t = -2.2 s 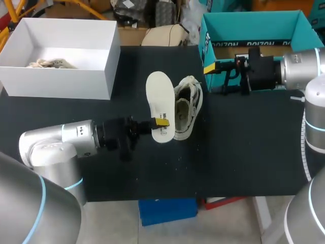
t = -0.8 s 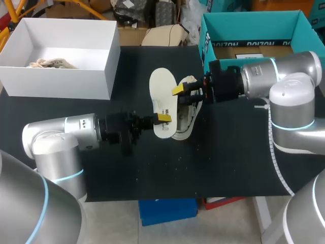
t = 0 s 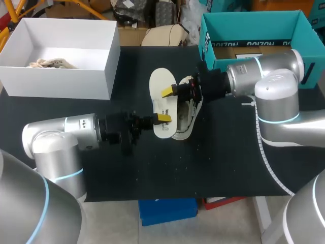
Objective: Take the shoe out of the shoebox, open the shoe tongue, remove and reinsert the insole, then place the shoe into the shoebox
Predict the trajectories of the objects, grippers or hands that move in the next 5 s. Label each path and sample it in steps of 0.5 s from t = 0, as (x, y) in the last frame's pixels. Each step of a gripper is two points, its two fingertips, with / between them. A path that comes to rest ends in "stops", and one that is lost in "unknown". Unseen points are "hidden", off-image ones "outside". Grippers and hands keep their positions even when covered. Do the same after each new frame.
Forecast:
robot's left gripper: (170, 120)/(170, 121) (170, 120)/(170, 121) (166, 115)/(165, 119) (149, 119)/(139, 132) (146, 115)/(128, 125) (151, 117)/(128, 122) (164, 113)/(137, 118) (175, 110)/(146, 117) (180, 111)/(150, 116) (179, 106)/(149, 110) (172, 85)/(143, 89)

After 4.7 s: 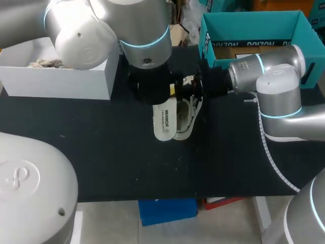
robot's left gripper: (177, 98)/(147, 101) (170, 78)/(141, 82) (166, 68)/(139, 73) (167, 62)/(141, 67) (169, 76)/(142, 80) (165, 104)/(135, 109) (172, 114)/(142, 119) (161, 115)/(134, 123) (152, 116)/(132, 126) (143, 111)/(131, 127) (136, 110)/(135, 125)

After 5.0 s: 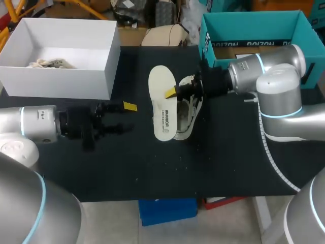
white insole: (163, 103) (163, 103) (163, 103) (163, 103) (163, 103) (161, 108) (154, 120) (147, 130) (139, 141) (133, 148) (131, 149)
robot's left gripper: (136, 110)/(135, 125) (144, 104)/(145, 118) (157, 105)/(157, 114) (165, 101)/(166, 107) (168, 104)/(168, 106) (166, 107)/(166, 108) (157, 122)/(157, 123) (149, 132)/(148, 134) (144, 140)/(143, 142) (136, 150)/(136, 151) (135, 149)/(134, 151)
robot's right gripper: (164, 96)/(164, 97) (164, 96)/(164, 97) (164, 96)/(164, 97) (164, 96)/(164, 97) (164, 96)/(164, 97) (165, 95)/(166, 98) (173, 92)/(184, 103) (190, 95)/(207, 103) (192, 97)/(210, 103) (193, 97)/(211, 104) (190, 101)/(208, 103)

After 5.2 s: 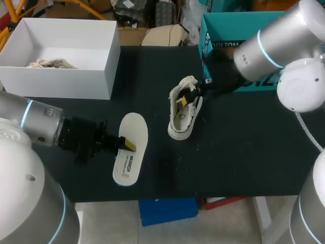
robot's right gripper: (183, 103)/(202, 100) (175, 105)/(193, 95) (176, 108)/(191, 90) (177, 111)/(190, 90) (177, 111)/(186, 91) (175, 109)/(181, 96) (179, 108)/(184, 97) (181, 107)/(185, 97) (184, 106)/(188, 97) (187, 105)/(189, 100) (186, 102)/(186, 102)

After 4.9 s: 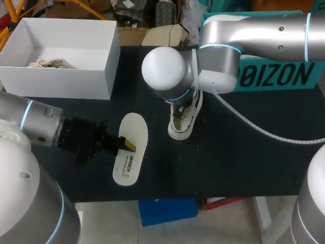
cream canvas shoe: (185, 108) (185, 108) (184, 105) (182, 101) stops
robot's right gripper: (187, 103)/(187, 103) (186, 94)/(186, 94) (187, 79)/(187, 79) (184, 71)/(184, 71) (181, 70)/(181, 70) (179, 68)/(179, 68) (178, 74)/(178, 73) (179, 78)/(179, 78) (177, 77)/(182, 63) (175, 75)/(188, 55) (178, 87)/(196, 69)

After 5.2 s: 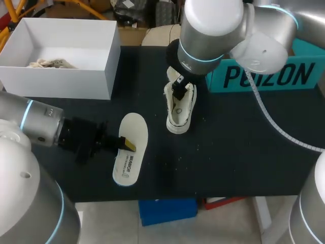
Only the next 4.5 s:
white insole: (131, 149) (131, 149) (131, 149) (135, 142) (140, 135) (144, 131) (149, 128) (157, 124) (165, 120) (170, 117)
robot's left gripper: (135, 150)/(134, 151) (135, 150)/(134, 151) (135, 150)/(134, 151) (139, 142)/(138, 144) (149, 134)/(148, 135) (149, 132)/(148, 133) (156, 129)/(155, 130) (163, 124)/(162, 125) (172, 119)/(171, 120) (173, 119)/(172, 120)
robot's right gripper: (179, 95)/(197, 76) (191, 108)/(209, 88) (189, 116)/(211, 98) stops

